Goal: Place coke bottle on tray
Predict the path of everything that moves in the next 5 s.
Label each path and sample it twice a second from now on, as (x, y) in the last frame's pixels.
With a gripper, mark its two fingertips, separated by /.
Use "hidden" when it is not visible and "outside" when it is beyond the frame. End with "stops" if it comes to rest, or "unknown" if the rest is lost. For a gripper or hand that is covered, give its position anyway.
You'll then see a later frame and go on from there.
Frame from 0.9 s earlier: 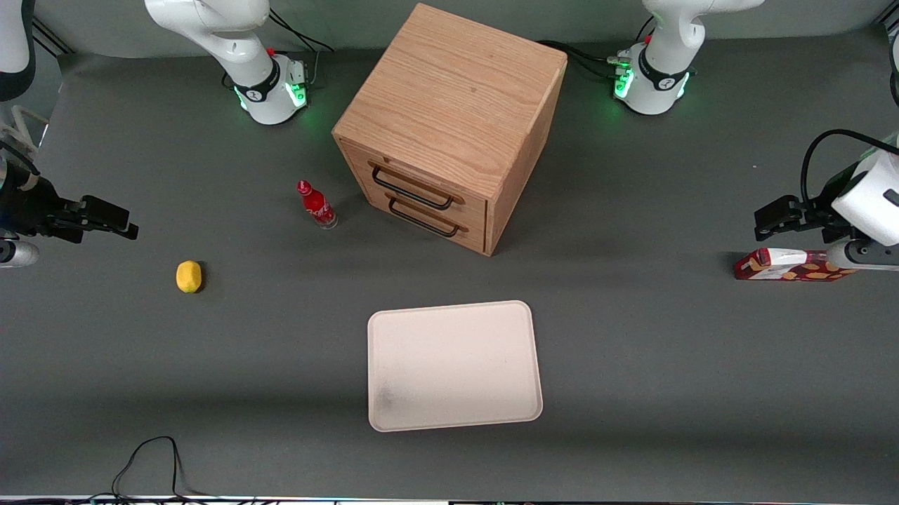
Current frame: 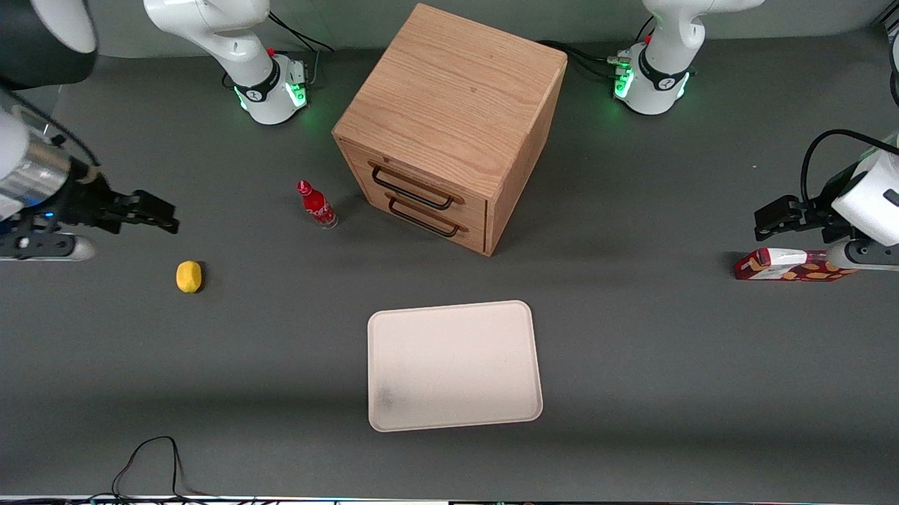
red coke bottle: (317, 205) (317, 205) (317, 205) (317, 205) (317, 205) (317, 205) (317, 205) (319, 209) (273, 192) (270, 218) (272, 249)
gripper: (123, 228)/(176, 228) (211, 201)/(262, 205) (236, 180)/(283, 183) (268, 196)/(309, 198) (285, 196)/(324, 196) (289, 190)/(326, 190) (302, 191)/(316, 191) (302, 192)/(314, 192) (249, 174)/(264, 175) (210, 168)/(227, 169) (220, 213)/(237, 216)

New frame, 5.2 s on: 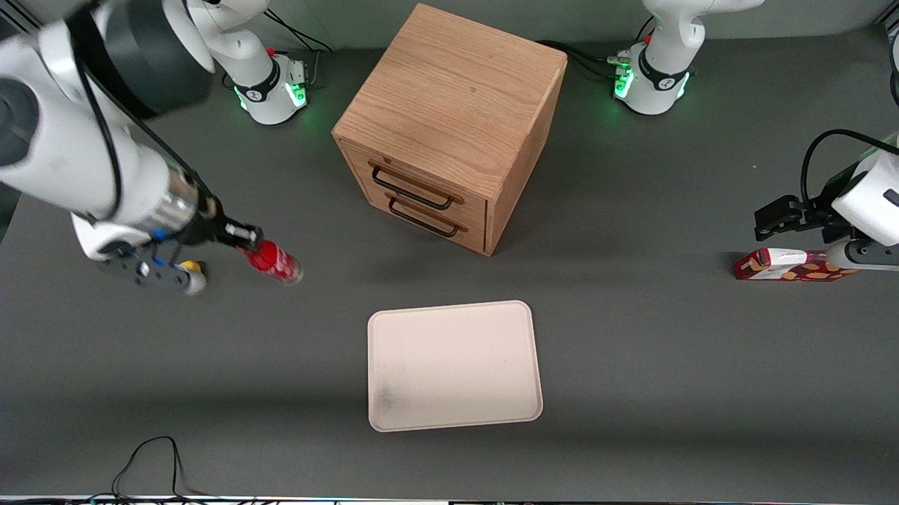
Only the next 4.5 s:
red coke bottle: (272, 260) (338, 354) (361, 389) (376, 396) (387, 393) stops
gripper: (242, 243)/(258, 247) (318, 345)/(332, 350) (338, 373)/(351, 379) (357, 382)/(371, 387) (369, 377)/(383, 382) (364, 377)/(383, 383) (348, 365)/(389, 378) (320, 330)/(364, 342) (219, 262)/(265, 266) (134, 205)/(179, 207)

